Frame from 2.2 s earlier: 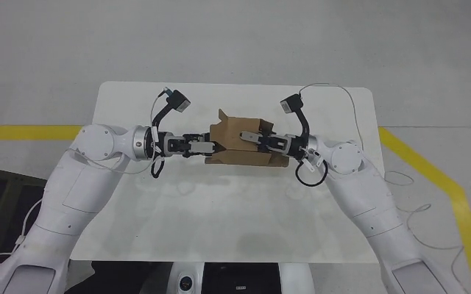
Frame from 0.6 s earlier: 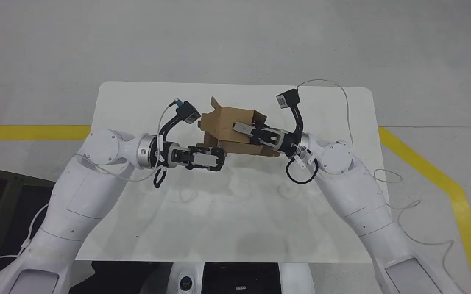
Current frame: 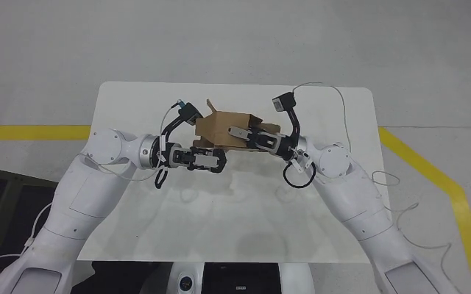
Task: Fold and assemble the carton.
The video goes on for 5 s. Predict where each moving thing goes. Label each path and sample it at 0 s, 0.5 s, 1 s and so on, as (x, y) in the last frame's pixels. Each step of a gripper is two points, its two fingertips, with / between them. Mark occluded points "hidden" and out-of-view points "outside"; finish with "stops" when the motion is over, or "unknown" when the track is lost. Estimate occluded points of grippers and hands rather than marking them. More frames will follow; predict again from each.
brown cardboard carton: (234, 130) (234, 129) (240, 135) (245, 141) (247, 146) (240, 147) (235, 145) (238, 133) (239, 124) (235, 132) (231, 141)
robot's left gripper: (225, 161)/(217, 162) (225, 158)/(219, 159) (222, 159)/(215, 160) (199, 135)/(196, 135) (193, 139)/(206, 138) (196, 141)/(211, 142) (199, 142)/(213, 141) (201, 139)/(212, 138) (202, 148)/(215, 151) (196, 140)/(208, 139) (198, 143)/(210, 144)
robot's right gripper: (229, 130)/(229, 130) (226, 135)/(226, 135) (232, 128)/(232, 128) (244, 141)/(244, 142) (245, 144)/(245, 144) (235, 144)/(235, 144) (226, 151)/(226, 151) (229, 145)/(229, 145) (234, 122)/(234, 122) (230, 134)/(230, 134) (227, 141)/(227, 141)

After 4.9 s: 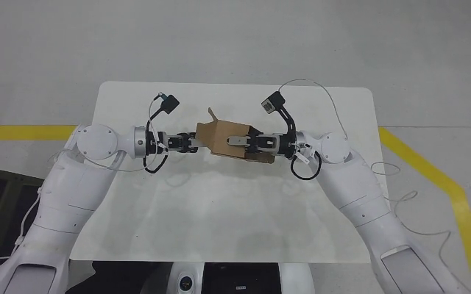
brown cardboard carton: (232, 140) (229, 142) (234, 147) (237, 152) (235, 155) (233, 158) (239, 146) (238, 143) (236, 143) (233, 148) (232, 149)
robot's left gripper: (198, 142)/(210, 143) (200, 145)/(213, 147) (198, 144)/(210, 145) (190, 138)/(204, 135) (196, 148)/(210, 148) (199, 151)/(214, 153) (197, 148)/(211, 149) (193, 140)/(203, 145) (186, 137)/(204, 138) (185, 140)/(202, 139) (191, 142)/(204, 141)
robot's right gripper: (227, 140)/(227, 140) (224, 142)/(224, 142) (230, 140)/(230, 140) (226, 172)/(226, 172) (230, 157)/(230, 158) (227, 160)/(227, 160) (232, 149)/(232, 149) (235, 140)/(235, 140) (231, 144)/(231, 144) (226, 149)/(226, 149) (222, 148)/(222, 148)

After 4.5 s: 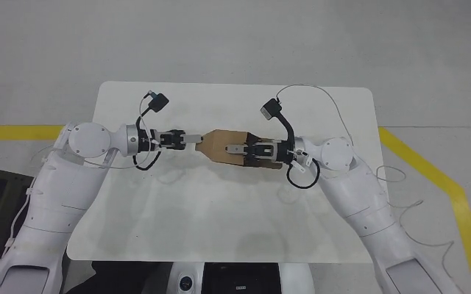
brown cardboard carton: (233, 148) (232, 149) (230, 150) (228, 151) (233, 150) (237, 150) (239, 149) (241, 147) (247, 147) (241, 152) (238, 151)
robot's left gripper: (185, 140)/(202, 139) (191, 142)/(204, 141) (199, 149)/(207, 149) (206, 149)/(211, 148) (202, 142)/(208, 140) (188, 124)/(195, 137) (191, 118)/(200, 156) (198, 118)/(208, 162) (206, 118)/(212, 162) (215, 119)/(219, 163) (214, 125)/(218, 169)
robot's right gripper: (226, 149)/(226, 149) (222, 148)/(222, 148) (219, 150)/(219, 150) (219, 151)/(219, 151) (226, 144)/(226, 144) (228, 144)/(228, 144) (229, 145)/(230, 146) (231, 138)/(234, 143) (246, 132)/(249, 137) (232, 143)/(236, 147) (236, 143)/(239, 148)

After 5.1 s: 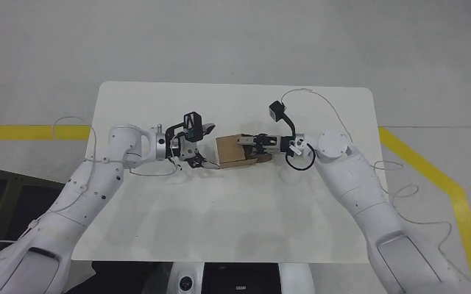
robot's left gripper: (214, 126)/(218, 170) (216, 128)/(225, 169) (216, 126)/(230, 165) (221, 129)/(232, 168) (225, 129)/(236, 169) (225, 131)/(235, 171) (225, 131)/(234, 172) (224, 132)/(233, 173) (222, 131)/(231, 172) (220, 135)/(230, 174) (220, 135)/(230, 174)
robot's right gripper: (238, 140)/(241, 145) (255, 136)/(257, 139) (265, 152)/(265, 152) (255, 152)/(255, 152) (243, 155)/(243, 155) (234, 154)/(234, 154) (235, 154)/(235, 154) (238, 153)/(238, 153) (253, 145)/(253, 145) (251, 140)/(251, 140) (243, 155)/(243, 155)

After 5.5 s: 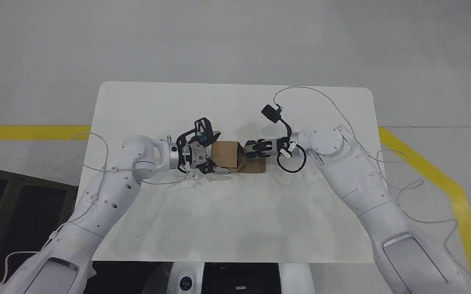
robot's right gripper: (243, 150)/(243, 150) (240, 157)/(240, 157) (232, 159)/(232, 159) (226, 159)/(226, 160) (228, 157)/(228, 157) (244, 148)/(244, 148) (265, 149)/(267, 150) (259, 154)/(264, 156) (252, 153)/(255, 155) (245, 154)/(248, 156) (243, 154)/(244, 156)

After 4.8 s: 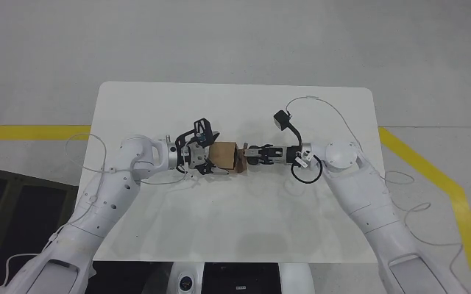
robot's right gripper: (244, 152)/(246, 155) (241, 156)/(243, 157) (239, 156)/(241, 158) (238, 158)/(241, 159) (238, 158)/(241, 159) (239, 159)/(242, 159) (239, 159)/(242, 160) (233, 160)/(236, 160) (238, 155)/(241, 156) (239, 167)/(239, 167) (234, 168)/(234, 168)

